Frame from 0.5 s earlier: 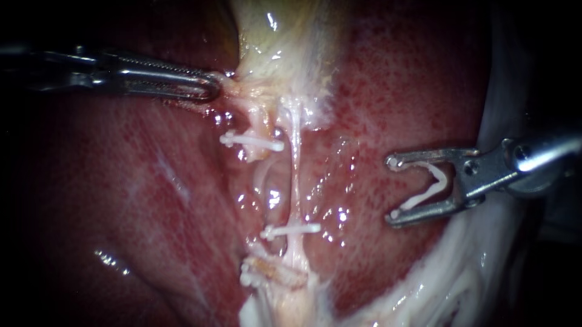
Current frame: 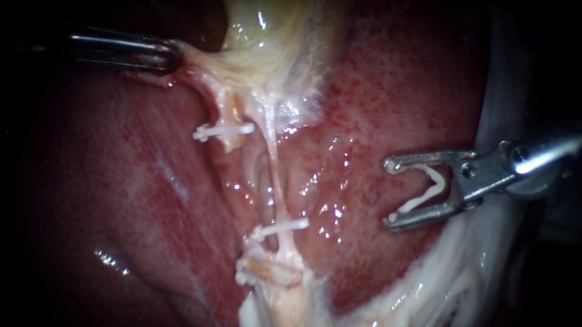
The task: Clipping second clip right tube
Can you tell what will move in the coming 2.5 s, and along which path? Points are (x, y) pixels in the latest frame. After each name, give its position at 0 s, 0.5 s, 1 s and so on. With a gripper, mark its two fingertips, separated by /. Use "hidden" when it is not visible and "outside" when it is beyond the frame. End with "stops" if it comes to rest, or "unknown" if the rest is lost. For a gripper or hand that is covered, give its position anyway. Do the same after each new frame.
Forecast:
white surgical clip: (420, 189) (359, 193) (310, 199) (284, 210) (278, 224) (280, 228)
right gripper: (385, 164)/(387, 223) (327, 172)/(322, 224) (280, 184)/(276, 228) (252, 200)/(254, 238) (243, 215)/(250, 250) (245, 226)/(248, 246)

